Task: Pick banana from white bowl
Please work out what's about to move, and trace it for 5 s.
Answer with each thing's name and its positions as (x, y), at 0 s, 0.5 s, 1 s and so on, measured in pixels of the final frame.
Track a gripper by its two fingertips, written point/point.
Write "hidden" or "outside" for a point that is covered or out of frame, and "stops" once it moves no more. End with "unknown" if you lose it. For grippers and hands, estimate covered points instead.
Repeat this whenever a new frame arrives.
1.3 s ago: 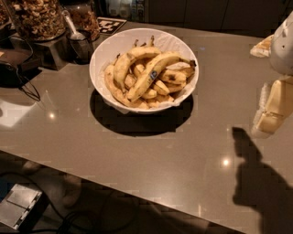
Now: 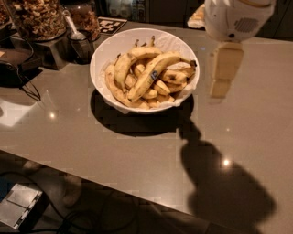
robot gripper with beige fingers: (215, 101)/(189, 25) (205, 99)/(180, 24) (193, 95)/(167, 26) (179, 91)/(153, 29) (169, 89)/(146, 38) (169, 89)/(149, 45) (167, 88)/(150, 53) (163, 82)/(153, 60) (161, 78)/(154, 62) (161, 77)/(154, 61) (165, 74)/(160, 57)

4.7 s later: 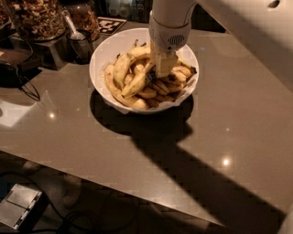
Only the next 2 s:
yellow banana with blue sticker: (155, 72) (162, 67) (170, 67) (179, 69) (189, 72)
robot gripper with beige fingers: (161, 77)/(154, 61) (168, 72)/(163, 55) (176, 73)/(172, 54) (184, 76)/(182, 56) (193, 80)/(192, 58)

